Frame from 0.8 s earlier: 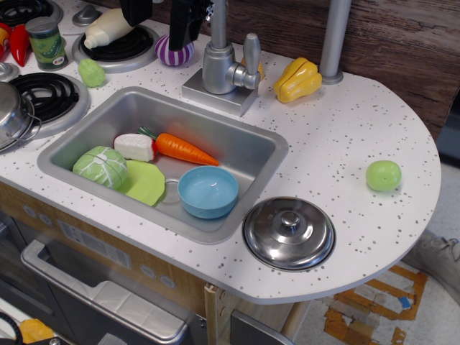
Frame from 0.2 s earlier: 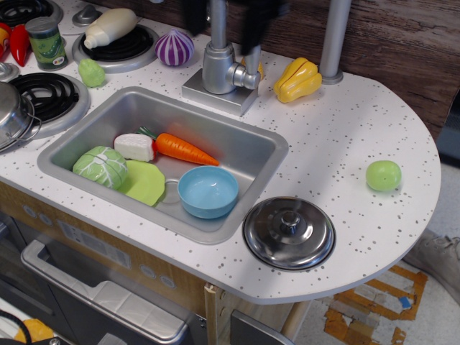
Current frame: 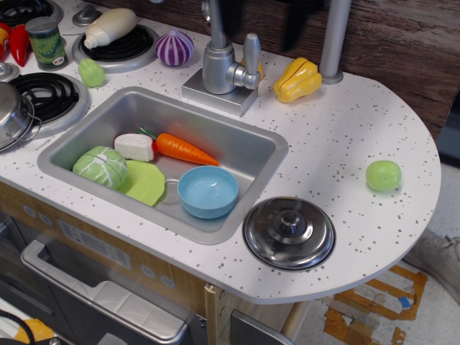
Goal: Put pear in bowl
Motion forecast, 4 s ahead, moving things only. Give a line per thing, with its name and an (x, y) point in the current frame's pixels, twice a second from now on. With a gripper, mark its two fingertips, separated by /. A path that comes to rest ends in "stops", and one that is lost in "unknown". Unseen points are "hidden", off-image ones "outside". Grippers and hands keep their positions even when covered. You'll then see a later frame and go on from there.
round green toy fruit: (383, 175) (383, 175) (381, 173) (375, 167) (392, 163) (345, 151) (299, 139) (251, 130) (200, 139)
black robot gripper: (229, 38)/(287, 50) (310, 83)/(364, 97) (357, 123)/(408, 139) (354, 154)/(401, 172) (361, 172)/(405, 190) (319, 157)/(360, 176) (277, 141)/(315, 162) (234, 131)/(268, 152) (184, 139)/(216, 158)

